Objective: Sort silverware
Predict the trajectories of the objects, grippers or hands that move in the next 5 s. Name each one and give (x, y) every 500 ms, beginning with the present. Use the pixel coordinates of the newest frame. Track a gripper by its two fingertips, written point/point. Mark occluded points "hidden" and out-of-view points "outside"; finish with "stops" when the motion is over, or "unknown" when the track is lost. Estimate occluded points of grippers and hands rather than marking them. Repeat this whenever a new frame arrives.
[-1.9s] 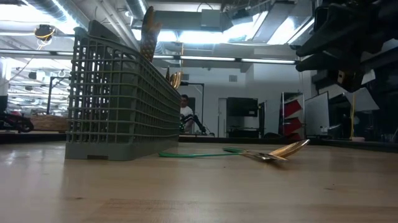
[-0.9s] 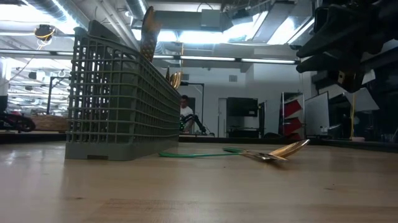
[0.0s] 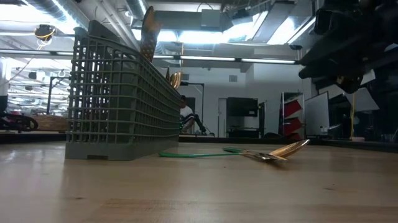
gold fork with green handle: hidden hidden hidden (152, 43) (152, 50) (159, 50) (176, 37) (197, 24) (206, 17) (208, 14) (203, 11)
robot's left gripper: outside (122, 14)/(122, 14) (116, 30)/(116, 30) (132, 30)/(132, 30) (133, 42)/(133, 42) (139, 38)/(139, 38) (158, 29)/(158, 29) (177, 27)/(177, 27) (181, 22)/(181, 23) (182, 19)/(182, 20) (183, 19)/(182, 19)
robot's right gripper: (301, 57)/(301, 68) (303, 62)/(302, 72) (294, 60)/(295, 70) (260, 66)/(265, 71) (241, 46)/(244, 52) (228, 20)/(228, 26) (214, 5)/(213, 12) (200, 1)/(197, 11) outside (198, 7)/(196, 17) outside/(193, 0)

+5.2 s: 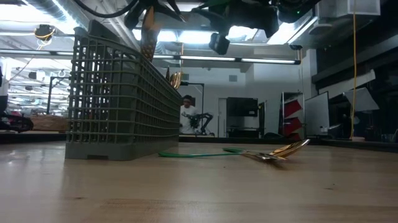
gold fork with green handle: (200, 9) (198, 18) (196, 27) (194, 36) (195, 41) (194, 38) (194, 34) (193, 31) (193, 30) (188, 33) (165, 43)
robot's left gripper: (183, 19)/(183, 19) (182, 18)/(182, 20) (184, 15)/(179, 24) (182, 16)/(180, 24) (173, 28)/(176, 31) (158, 38)/(162, 37) (172, 26)/(173, 22) (184, 17)/(185, 12) (191, 14)/(192, 11) (187, 8)/(187, 8) (162, 17)/(162, 17)
robot's right gripper: outside (192, 2)/(192, 4) (189, 19)/(189, 19) (188, 36)/(188, 36) (190, 43)/(190, 43) (189, 40)/(189, 40) (186, 30)/(186, 31) (186, 27)/(186, 27) (186, 26)/(186, 27) (185, 24)/(186, 28) (187, 24)/(187, 33)

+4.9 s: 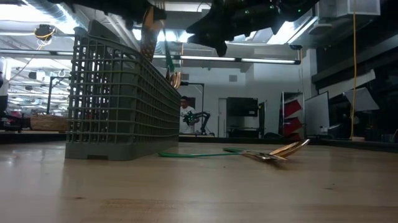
gold fork with green handle: (165, 37) (161, 65) (163, 86) (172, 102) stops
robot's left gripper: (165, 17)/(166, 17) (160, 47)/(160, 47) (162, 66)/(163, 65) (149, 40)/(151, 36) (68, 40)/(63, 26) (23, 74)/(13, 55) (12, 103)/outside outside outside outside outside
robot's right gripper: (186, 24)/(187, 33) (187, 24)/(187, 33) (187, 25)/(188, 35) (190, 30)/(190, 39) (197, 25)/(196, 36) (203, 6)/(200, 22) outside/(217, 11) outside outside outside outside

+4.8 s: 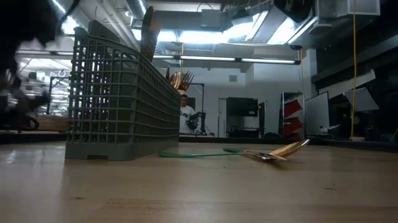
gray cutlery basket: (121, 99) (128, 100) (129, 100) (129, 100) (126, 100) (122, 100) stops
gold fork with green handle: (11, 87) hidden (163, 9) (163, 44) (164, 71) (166, 95) (167, 104) stops
robot's left gripper: outside outside outside (165, 28)/(165, 28) (171, 47)/(172, 48) (171, 39)/(172, 41) (159, 1)/outside (143, 4)/outside outside outside (137, 4)/outside
robot's right gripper: outside outside/(255, 12) outside/(256, 15) outside/(254, 15) outside/(255, 15) outside/(281, 6) outside/(368, 25) outside outside outside outside

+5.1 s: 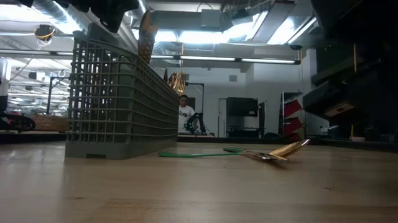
gold fork with green handle: hidden hidden hidden (204, 19) (174, 38) (153, 64) (160, 84) (167, 103) stops
robot's left gripper: (137, 4)/outside (137, 2)/outside outside outside outside outside outside outside (130, 10)/(126, 5) outside outside
robot's right gripper: outside outside (277, 69)/(276, 69) outside outside (143, 35)/(143, 35) (147, 52)/(148, 51) (173, 43)/(175, 41) (244, 29)/(246, 32) (290, 31)/(287, 32) (325, 87)/(323, 84)

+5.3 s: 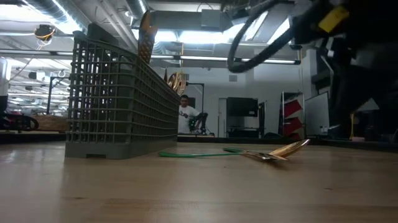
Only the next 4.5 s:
gold fork with green handle: (256, 155) (256, 155) (256, 155) (256, 155) (256, 155) (256, 155) (256, 155) (256, 155) (254, 155) (246, 157)
robot's left gripper: outside (242, 14)/(233, 18) (253, 121)/(250, 132) (253, 129)/(253, 138) (251, 131)/(250, 140) (243, 138)/(242, 147) (240, 140)/(238, 149) (251, 133)/(250, 142) (252, 135)/(251, 144) (250, 139)/(246, 149)
robot's right gripper: (339, 112)/(335, 106) (383, 119)/(371, 115) (310, 53)/(306, 53) (271, 116)/(272, 114) (263, 136)/(264, 136) (258, 133)/(259, 134) (251, 129)/(254, 130) (255, 130)/(258, 132) (252, 150)/(256, 151) (246, 148)/(250, 151)

